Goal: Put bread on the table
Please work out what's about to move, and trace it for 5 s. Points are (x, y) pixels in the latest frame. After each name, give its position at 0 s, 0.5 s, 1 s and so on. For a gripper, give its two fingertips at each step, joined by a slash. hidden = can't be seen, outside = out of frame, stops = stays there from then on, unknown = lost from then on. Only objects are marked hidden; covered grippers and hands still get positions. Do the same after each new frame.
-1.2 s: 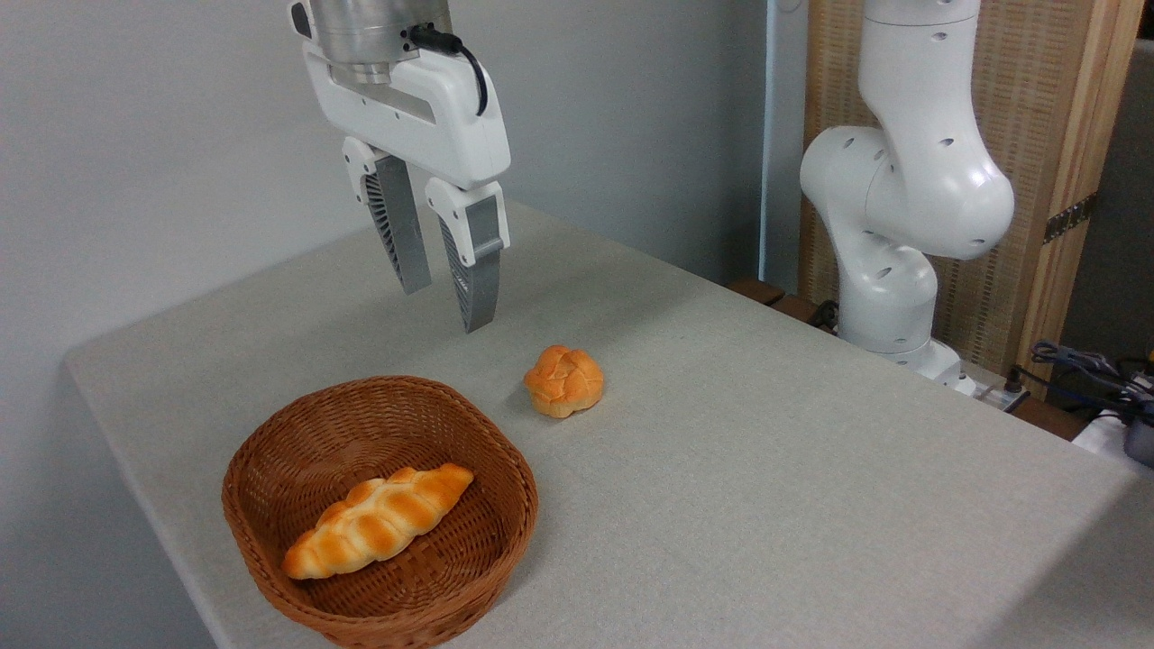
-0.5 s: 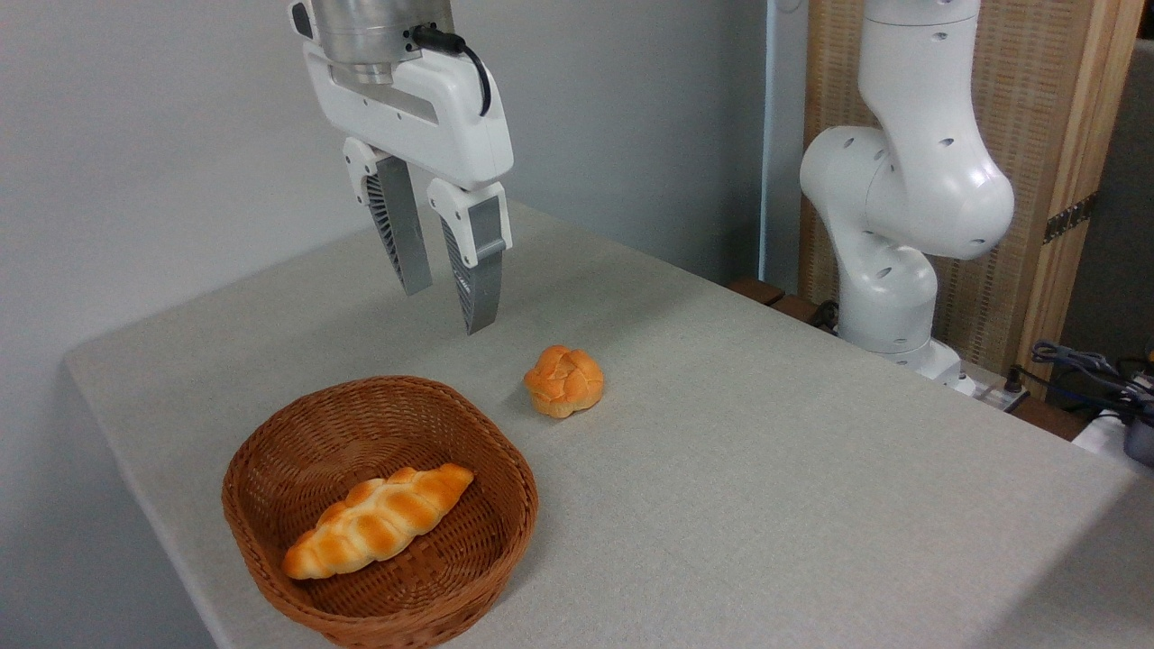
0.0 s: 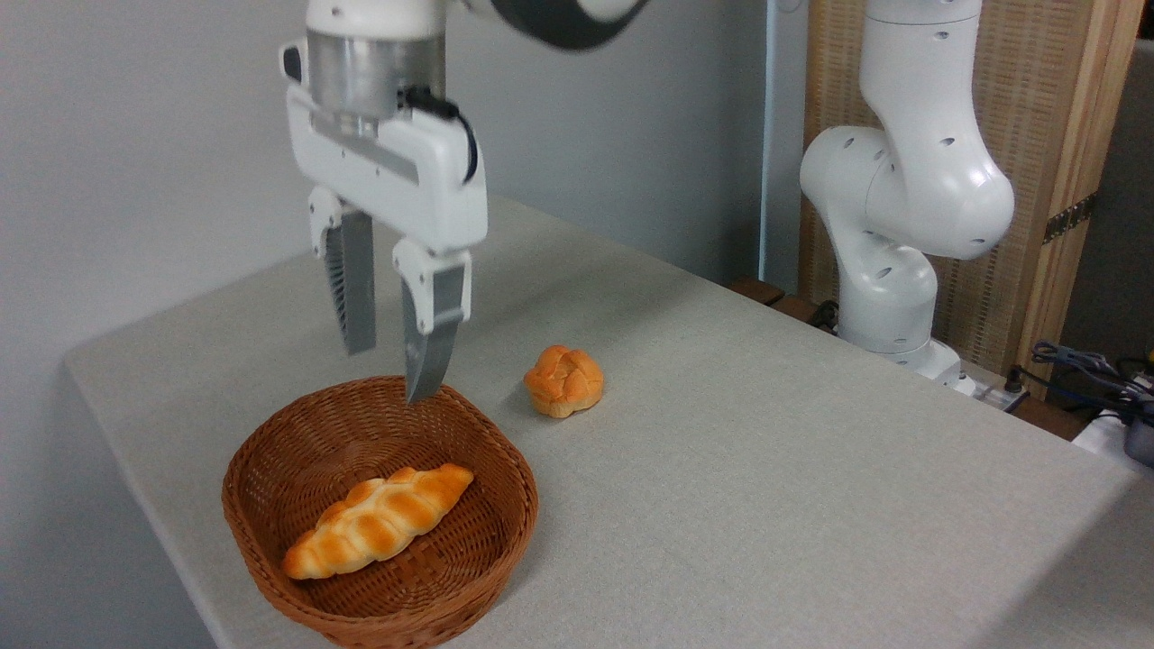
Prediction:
long braided bread: (375, 521) (375, 521) (374, 522) (372, 521) (371, 521) (371, 521) (370, 518) (375, 486) (484, 406) (606, 391) (663, 405)
robot gripper: (362, 352)/(420, 400) (355, 441)/(417, 490) (345, 487)/(407, 536) (340, 500)/(393, 546) (344, 499)/(388, 543) (346, 501)/(388, 543) (345, 495)/(383, 533) (349, 464)/(387, 494) (458, 390)/(489, 417) (581, 382)/(608, 406) (637, 399)/(663, 424)

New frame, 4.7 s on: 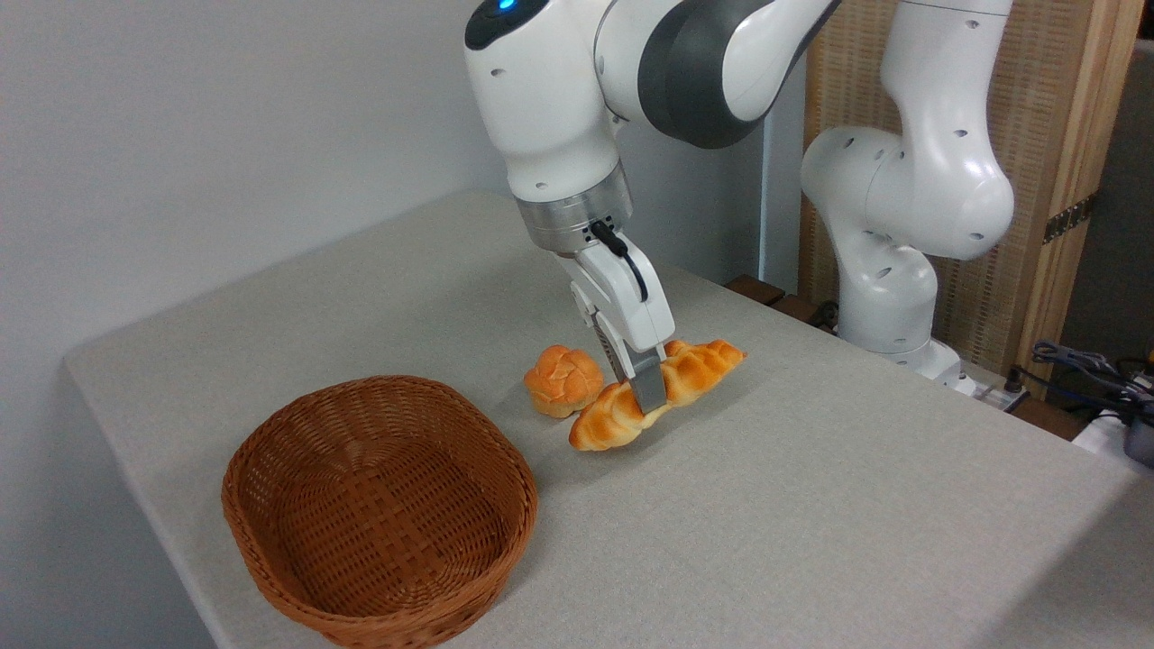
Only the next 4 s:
long braided bread: (655, 393) (664, 409) (662, 413) (672, 440) (676, 451) stops
robot gripper: (629, 386)/(655, 409) (639, 403)/(665, 429) (628, 398)/(659, 429) (597, 378)/(636, 419) (529, 353)/(578, 396) (464, 336)/(519, 376) (445, 329)/(502, 370) (434, 323)/(496, 363) (427, 319)/(492, 359)

